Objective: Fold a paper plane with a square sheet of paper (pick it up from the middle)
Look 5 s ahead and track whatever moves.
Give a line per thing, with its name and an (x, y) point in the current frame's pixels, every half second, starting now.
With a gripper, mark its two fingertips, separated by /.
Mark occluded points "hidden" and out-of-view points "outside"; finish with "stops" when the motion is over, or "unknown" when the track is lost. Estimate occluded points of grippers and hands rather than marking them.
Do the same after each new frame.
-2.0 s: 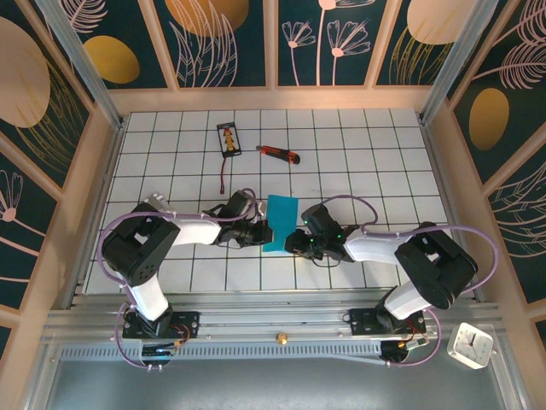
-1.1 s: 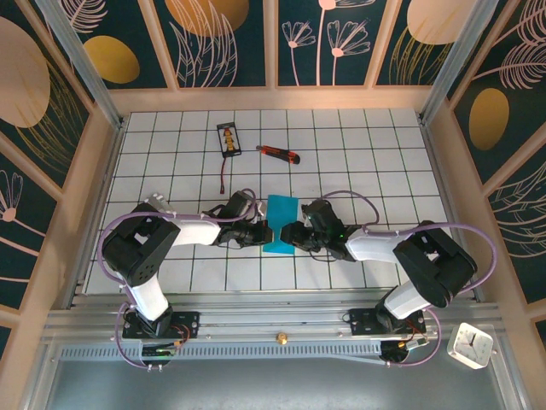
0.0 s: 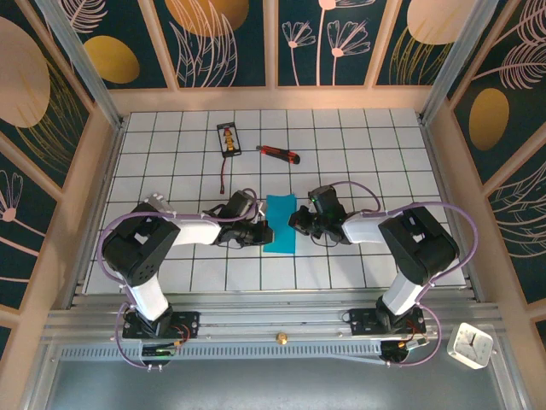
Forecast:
blue paper sheet: (280, 224) (280, 225) (280, 227) (281, 228) (288, 235) (293, 239) stops
robot's left gripper: (271, 239)/(272, 239) (276, 234)/(291, 242) (275, 235)/(290, 249) (283, 233)/(288, 238) (293, 243)/(293, 243) (300, 246)/(300, 246) (295, 243)/(295, 243) (290, 242)/(290, 242) stops
robot's right gripper: (290, 223)/(290, 223) (290, 225)/(290, 225) (289, 222)/(289, 222) (289, 223)/(290, 224) (297, 217)/(302, 223) (302, 210)/(305, 212) (302, 220)/(303, 220) (301, 218)/(302, 218) stops

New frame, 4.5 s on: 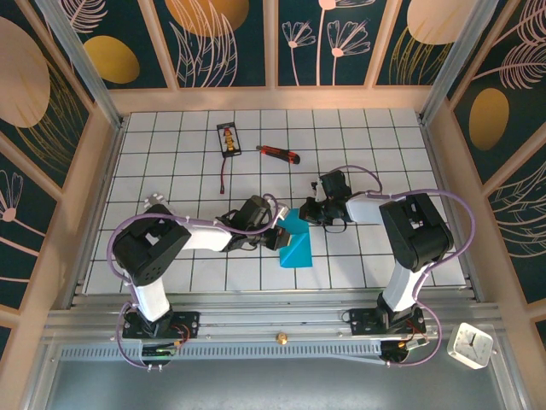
robot's right gripper: (300, 217)/(301, 217) (300, 217)/(301, 217) (300, 217)/(301, 217) (300, 216)/(301, 217) (304, 213)/(306, 214) (289, 257)/(289, 257) (280, 256)/(281, 257) (281, 261)/(282, 261) (280, 262)/(280, 262) (279, 268)/(279, 268) (282, 259)/(282, 259)

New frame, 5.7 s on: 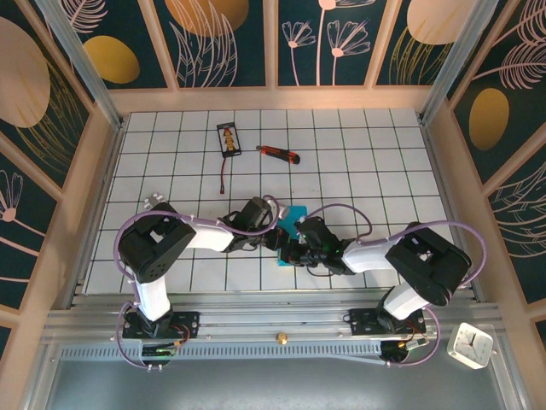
robot's right gripper: (281, 255)/(281, 255) (280, 259)/(280, 259) (276, 266)/(277, 266) (287, 243)/(288, 243) (295, 230)/(296, 230) (296, 235)/(296, 235) stops

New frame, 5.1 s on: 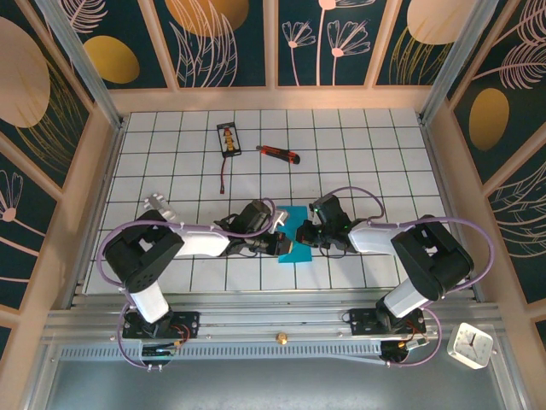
robot's left gripper: (291, 248)/(291, 248) (290, 254)/(290, 254) (286, 257)/(286, 257) (285, 257)/(285, 257) (291, 248)/(292, 248) (294, 250)/(294, 250) (292, 251)/(292, 251) (287, 254)/(288, 254) (280, 260)/(280, 261) (276, 262)/(276, 262) (281, 253)/(282, 253)

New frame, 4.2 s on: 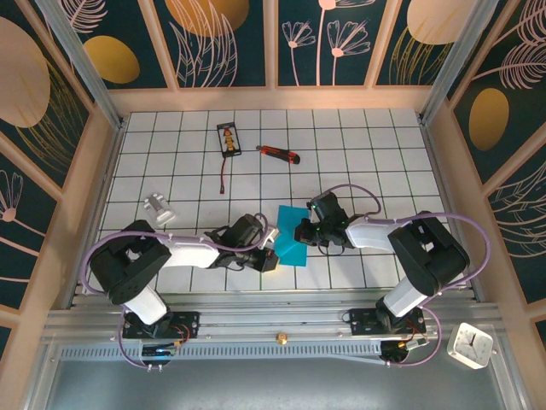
robot's left gripper: (276, 264)/(277, 264) (284, 250)/(284, 250) (281, 255)/(281, 255) (280, 255)/(280, 255) (280, 255)/(280, 255) (280, 255)/(280, 255) (280, 256)/(280, 256) (279, 255)/(280, 255) (279, 254)/(280, 254) (279, 252)/(284, 252) (290, 226)/(290, 226)
robot's right gripper: (297, 237)/(297, 237) (296, 237)/(297, 237) (296, 237)/(297, 237) (296, 231)/(297, 232) (284, 247)/(284, 247) (286, 247)/(286, 248) (291, 243)/(291, 243) (296, 239)/(296, 239) (303, 234)/(304, 234) (318, 217)/(318, 217) (309, 241)/(311, 242)

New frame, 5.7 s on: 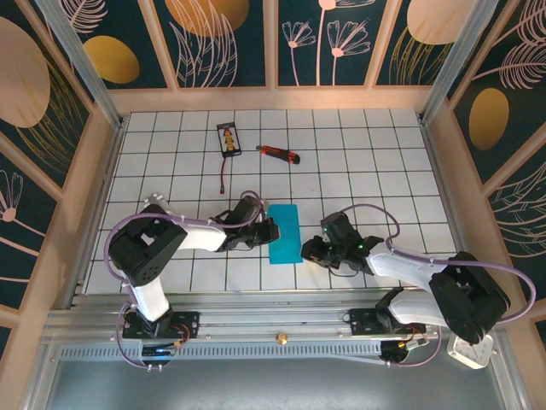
blue paper sheet: (284, 234) (284, 233) (284, 233) (284, 233) (285, 230) (286, 225) (286, 223) (287, 223) (287, 224) (301, 211) (287, 217)
robot's left gripper: (277, 234)/(277, 234) (277, 234)/(277, 234) (277, 234)/(277, 234) (277, 234)/(277, 234) (277, 234)/(286, 238) (281, 239)/(292, 250) (285, 236)/(295, 246) (287, 239)/(292, 244) (290, 240)/(290, 241) (291, 205)/(291, 205) (267, 218)/(267, 218)
robot's right gripper: (303, 254)/(308, 257) (299, 257)/(305, 260) (296, 252)/(301, 255) (299, 253)/(300, 253) (298, 242)/(298, 242) (297, 237)/(298, 237) (297, 236)/(298, 237) (297, 235)/(297, 236) (299, 230)/(301, 233) (333, 172)/(337, 177) (306, 205)/(312, 208)

